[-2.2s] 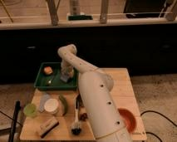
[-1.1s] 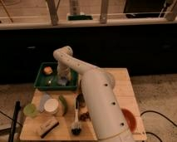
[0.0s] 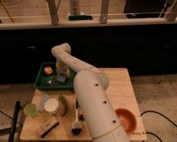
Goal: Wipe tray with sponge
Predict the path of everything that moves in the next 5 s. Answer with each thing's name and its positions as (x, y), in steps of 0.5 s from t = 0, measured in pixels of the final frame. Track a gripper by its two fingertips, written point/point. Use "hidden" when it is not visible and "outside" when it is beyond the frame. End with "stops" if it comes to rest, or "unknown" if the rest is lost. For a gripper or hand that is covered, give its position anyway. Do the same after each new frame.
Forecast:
blue sponge: (62, 78) (62, 81) (66, 80) (66, 78) (63, 78) (64, 80) (68, 80) (67, 78) (65, 78) (67, 78) (67, 78)
robot's right gripper: (62, 78)/(62, 78) (62, 82)/(61, 82) (67, 81)/(66, 81) (67, 77)/(66, 77) (63, 78)/(62, 78) (65, 81)/(64, 81) (69, 80)/(68, 80) (69, 77)/(68, 77) (65, 78)/(64, 78) (68, 80)/(67, 79) (69, 77)/(68, 77)

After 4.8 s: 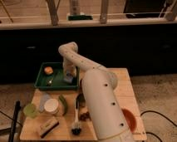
blue sponge: (68, 79) (65, 77) (62, 79) (65, 80) stops
robot's right gripper: (69, 79)/(68, 78) (67, 76)/(66, 76) (62, 79)/(61, 79) (66, 80)/(65, 80) stops

